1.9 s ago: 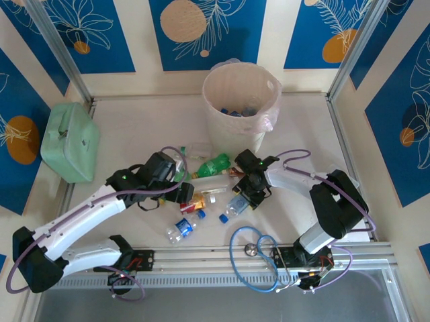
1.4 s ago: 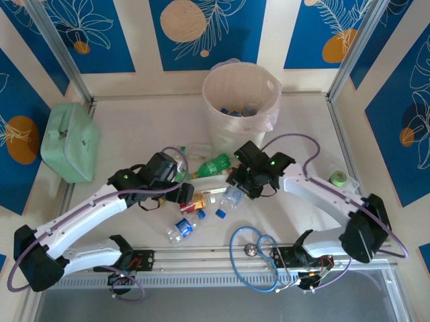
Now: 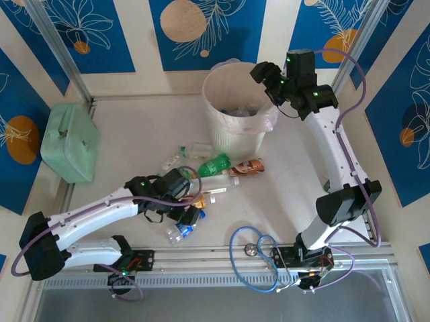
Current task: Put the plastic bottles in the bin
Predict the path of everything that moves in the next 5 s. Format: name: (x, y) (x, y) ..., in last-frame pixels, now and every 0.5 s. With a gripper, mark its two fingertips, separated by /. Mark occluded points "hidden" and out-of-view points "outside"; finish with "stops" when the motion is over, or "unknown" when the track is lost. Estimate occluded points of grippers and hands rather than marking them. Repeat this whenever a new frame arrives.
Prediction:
clear bottle with blue label: (184, 227) (184, 227) (184, 227) (184, 227) (184, 227) (186, 229) (199, 212) (211, 158) (229, 96) (232, 94) (232, 110)
robot's left gripper: (171, 206)/(193, 217) (174, 216)/(194, 228) (175, 222)/(192, 234) (180, 220)/(195, 232) (183, 219)/(198, 232) (186, 220)/(196, 229) (199, 203)/(208, 211) (208, 151)/(220, 157) (224, 89)/(237, 92) (225, 82)/(243, 83) (215, 85)/(236, 87)
robot's right gripper: (255, 74)/(267, 89) (260, 99)/(273, 112) (262, 155)/(275, 166) (270, 152)/(283, 164) (277, 153)/(289, 165) (280, 153)/(291, 166) (282, 153)/(294, 166) (280, 159)/(292, 172) (278, 165)/(289, 178) (271, 173)/(283, 186) (263, 170)/(275, 185)

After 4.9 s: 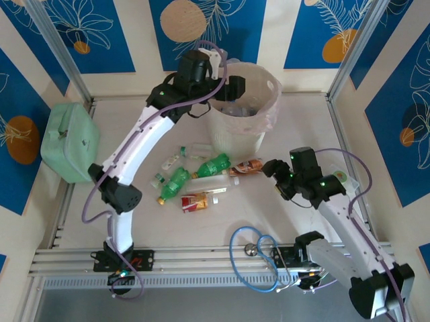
brown coffee bottle: (245, 168) (245, 168) (245, 168) (245, 169) (247, 171) (251, 175) (255, 168) (256, 168) (256, 139) (249, 115) (234, 107)
robot's left gripper: (221, 81)/(242, 83) (181, 126)/(202, 130) (174, 159)/(193, 162) (173, 165)/(192, 167) (173, 168)/(192, 170) (173, 168)/(193, 170) (174, 172)/(193, 173) (179, 188)/(198, 194) (186, 182)/(205, 191) stops
robot's right gripper: (265, 171)/(277, 186) (257, 165)/(269, 181) (251, 159)/(261, 176) (250, 163)/(259, 178) (253, 164)/(260, 177) (256, 164)/(265, 177) (262, 160)/(273, 170) (263, 152)/(275, 161) (267, 133)/(279, 143) (267, 85)/(277, 97) (260, 75)/(272, 90)

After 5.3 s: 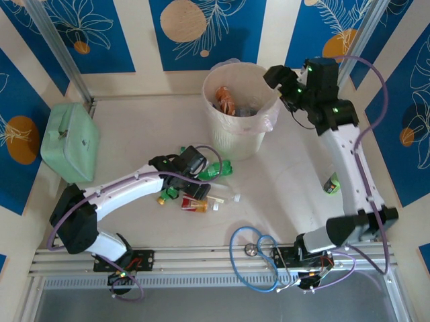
large clear bottle with white cap: (212, 192) (214, 189) (216, 187) (218, 187) (221, 188) (222, 187) (228, 159) (246, 92) (235, 69) (237, 76) (244, 88)
bottle with red and gold label: (198, 204) (198, 203) (198, 202) (198, 205) (199, 209) (200, 219) stops
robot's left gripper: (185, 179)/(203, 190) (193, 181)/(210, 196) (200, 176)/(214, 193) (204, 175)/(216, 191) (210, 182)/(221, 198) (215, 184)/(223, 196) (216, 164)/(225, 177) (225, 97)/(241, 111) (221, 76)/(236, 83) (224, 77)/(239, 81) (220, 84)/(241, 89)
robot's right gripper: (268, 76)/(281, 92) (285, 127)/(298, 141) (286, 151)/(298, 166) (287, 151)/(298, 166) (288, 152)/(300, 168) (290, 154)/(301, 169) (292, 155)/(303, 170) (291, 155)/(302, 171) (288, 161)/(299, 176) (286, 166)/(296, 180) (283, 167)/(293, 182)

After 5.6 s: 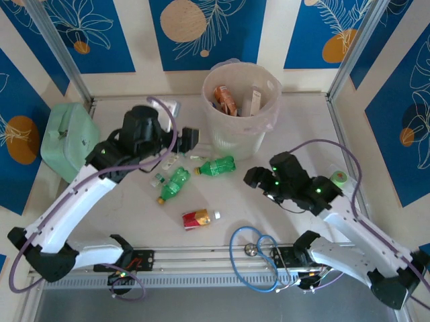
bottle with red and gold label: (200, 219) (200, 219) (201, 220) (203, 223) (203, 223) (203, 223) (203, 223) (203, 223) (204, 223) (202, 215) (212, 171)
robot's left gripper: (174, 124)/(197, 131) (188, 198)/(205, 212) (191, 214)/(205, 229) (198, 216)/(209, 229) (195, 202)/(213, 220) (166, 176)/(190, 186) (162, 180)/(187, 188) (163, 182)/(186, 189) (163, 182)/(186, 189) (163, 184)/(185, 190) (157, 181)/(180, 184)
robot's right gripper: (249, 178)/(264, 187) (246, 175)/(262, 186) (250, 174)/(265, 185) (251, 174)/(265, 186) (241, 189)/(255, 201) (213, 199)/(227, 208) (210, 206)/(223, 215) (210, 207)/(220, 214) (212, 208)/(221, 215) (212, 204)/(218, 208) (217, 150)/(223, 154)

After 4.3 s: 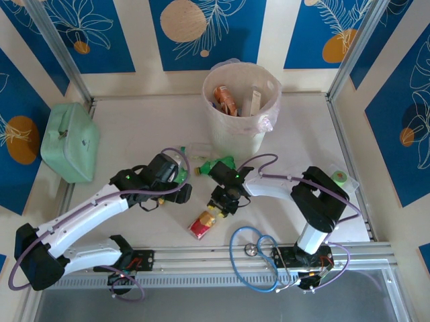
bottle with red and gold label: (205, 223) (198, 204) (233, 121) (253, 88) (234, 99) (230, 105) stops
clear bottle with green label: hidden hidden hidden hidden hidden (167, 170) (167, 170) (167, 170) (167, 170) (166, 170) (171, 160)
robot's left gripper: (163, 184)/(186, 190) (159, 183)/(182, 187) (161, 181)/(184, 184) (168, 180)/(188, 183) (168, 179)/(189, 183) (161, 172)/(182, 176) (159, 158)/(179, 157) (166, 152)/(186, 152) (162, 158)/(182, 159) (159, 162)/(176, 163) (159, 161)/(172, 162)
robot's right gripper: (213, 208)/(219, 213) (207, 184)/(213, 187) (246, 105)/(252, 110) (269, 74)/(273, 80) (270, 69)/(279, 82) (256, 104)/(268, 112) (229, 162)/(244, 164) (227, 170)/(242, 173) (225, 170)/(240, 172) stops

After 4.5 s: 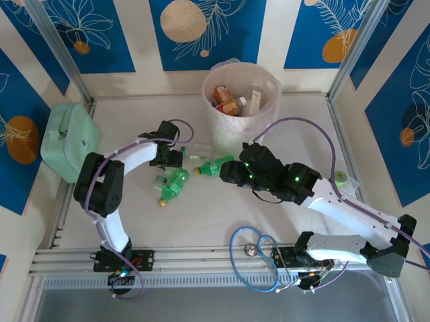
clear bottle with green label: (166, 170) (171, 160) (177, 150) (182, 146) (185, 146) (194, 137) (214, 113) (234, 89) (251, 68) (252, 96) (254, 95)
robot's left gripper: (159, 162)/(176, 163) (159, 161)/(172, 162) (160, 137)/(173, 133) (176, 139)/(182, 129) (180, 138)/(183, 127) (181, 141)/(184, 131) (181, 147)/(186, 131) (161, 144)/(177, 134) (159, 160)/(178, 153) (157, 166)/(177, 159) (157, 181)/(177, 175)
robot's right gripper: (224, 170)/(239, 173) (222, 171)/(237, 173) (209, 173)/(224, 174) (191, 170)/(204, 170) (185, 166)/(199, 168) (187, 165)/(197, 166) (188, 166)/(196, 167) (218, 121)/(227, 123) (249, 82)/(257, 85) (253, 86)/(267, 92) (250, 103)/(264, 107)

